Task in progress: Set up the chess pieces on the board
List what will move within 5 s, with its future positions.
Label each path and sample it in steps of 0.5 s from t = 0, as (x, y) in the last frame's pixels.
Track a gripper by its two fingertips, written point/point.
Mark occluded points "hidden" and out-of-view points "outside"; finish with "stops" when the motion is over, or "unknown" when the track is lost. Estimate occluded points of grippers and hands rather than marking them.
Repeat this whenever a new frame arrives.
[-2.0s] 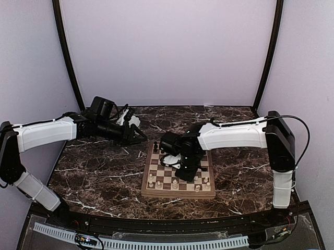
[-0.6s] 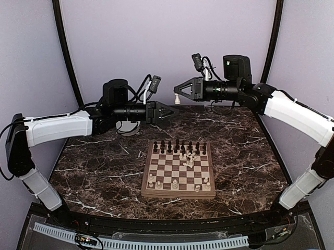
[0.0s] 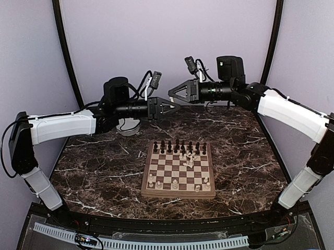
tall white chess piece: (172, 103) (171, 104) (167, 120) (168, 123) (169, 124) hidden hidden (184, 183) stops
robot's left gripper: (178, 107)/(180, 108) (176, 112)/(177, 113) (169, 128)/(171, 131) (170, 130)/(172, 132) (168, 127)/(173, 132) (147, 131)/(156, 136) (141, 129)/(152, 132) (139, 128)/(150, 132) stops
robot's right gripper: (170, 93)/(171, 94) (171, 88)/(176, 89) (175, 114)/(182, 115) (165, 121)/(171, 121) (168, 121)/(169, 121) (180, 163)/(182, 161) (182, 177)/(183, 175) (180, 182)/(181, 180) (179, 183)/(180, 181) stops

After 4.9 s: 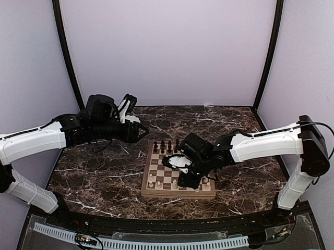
white pawn: hidden hidden hidden hidden (185, 157) (185, 157) (185, 157) hidden hidden (169, 172) (169, 174)
robot's left gripper: (138, 128)/(149, 132) (138, 128)/(149, 131) (138, 127)/(149, 130) (139, 128)/(150, 131) (147, 132)/(156, 136) (150, 134)/(159, 136) (149, 134)/(158, 137) (149, 134)/(158, 137) (148, 133)/(158, 136) (139, 131)/(149, 133) (131, 131)/(142, 132)
robot's right gripper: (179, 185)/(181, 181) (180, 185)/(181, 182) (182, 185)/(183, 182) (182, 187)/(185, 180) (192, 148)/(196, 143) (186, 156)/(190, 152) (184, 156)/(187, 153) (183, 157)/(184, 156) (176, 163)/(177, 162) (166, 170)/(167, 169) (166, 177)/(166, 175)

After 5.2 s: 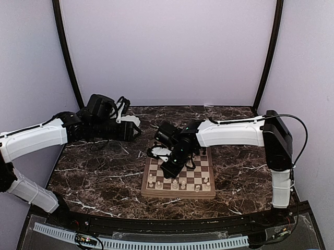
white pawn: hidden hidden hidden (181, 156) (181, 156) (181, 156) (181, 156) hidden (159, 176) stops
robot's right gripper: (166, 177)/(167, 176) (166, 178)/(167, 176) (165, 174)/(169, 170) (177, 156)/(179, 154) (178, 156)/(181, 154) (179, 153)/(182, 152) (179, 154)/(182, 152) (178, 156)/(179, 155) (161, 175)/(162, 174) (156, 175)/(157, 174) (157, 177)/(158, 175)

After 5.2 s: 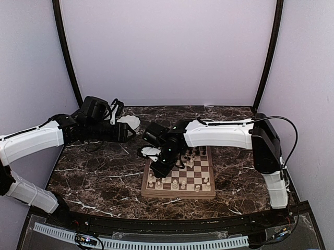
white bishop: (188, 165) (188, 165) (188, 165) (188, 165) (188, 165) (188, 165) (188, 165) (188, 165) (188, 165) (187, 167) (182, 175)
robot's left gripper: (124, 134)/(135, 134) (124, 134)/(135, 134) (125, 134)/(135, 134) (125, 134)/(136, 134) (126, 135)/(136, 134) (126, 135)/(136, 135) (126, 135)/(136, 135) (130, 133)/(140, 132) stops
robot's right gripper: (157, 177)/(158, 175) (156, 179)/(160, 175) (163, 181)/(167, 177) (164, 180)/(168, 175) (161, 179)/(163, 177) (158, 177)/(160, 175) (161, 171)/(164, 167) (188, 153)/(191, 150) (189, 160)/(193, 157) (189, 162)/(191, 161) (188, 162)/(189, 161)

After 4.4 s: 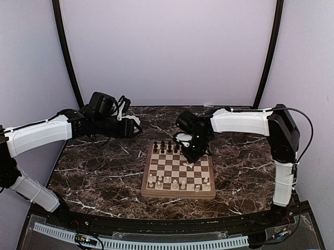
white pawn: (191, 161) hidden hidden (198, 177) (198, 179) stops
white bishop: (188, 165) (183, 173) (181, 176) (183, 174) (183, 175) (182, 176) (182, 176) (183, 177) hidden hidden hidden
robot's left gripper: (131, 131)/(142, 131) (132, 131)/(142, 131) (134, 133)/(144, 132) (134, 133)/(144, 133) (134, 134)/(144, 133) (135, 134)/(144, 133) (135, 134)/(144, 133) (134, 134)/(144, 134) (133, 135)/(143, 134) (133, 135)/(143, 134) (147, 137)/(155, 136)
robot's right gripper: (190, 162)/(191, 161) (189, 162)/(190, 161) (188, 163)/(189, 162) (196, 177)/(197, 176) (195, 178)/(196, 176) (195, 181)/(198, 177) (187, 174)/(191, 169) (179, 178)/(183, 172) (181, 178)/(186, 172) (185, 176)/(186, 174) (178, 161)/(179, 159)

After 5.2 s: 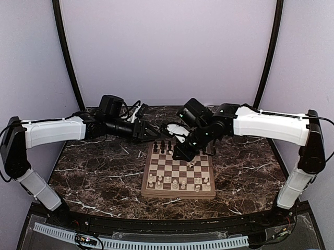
white bishop: (173, 154) (167, 152) (166, 153) (166, 153) (169, 163) (165, 175) (166, 182) (167, 184) stops
robot's left gripper: (154, 139)/(160, 136) (161, 148)/(165, 144) (165, 151)/(167, 149) (166, 151)/(167, 150) (166, 157)/(168, 159) (163, 172)/(165, 175) (165, 177)/(167, 180) (166, 182)/(168, 184) (165, 182)/(167, 185) (166, 181)/(169, 184) (166, 176)/(170, 181)
robot's right gripper: (174, 158)/(176, 156) (168, 157)/(170, 155) (167, 157)/(169, 154) (169, 158)/(174, 153) (189, 158)/(197, 153) (195, 161)/(204, 157) (199, 158)/(208, 155) (199, 159)/(208, 155) stops

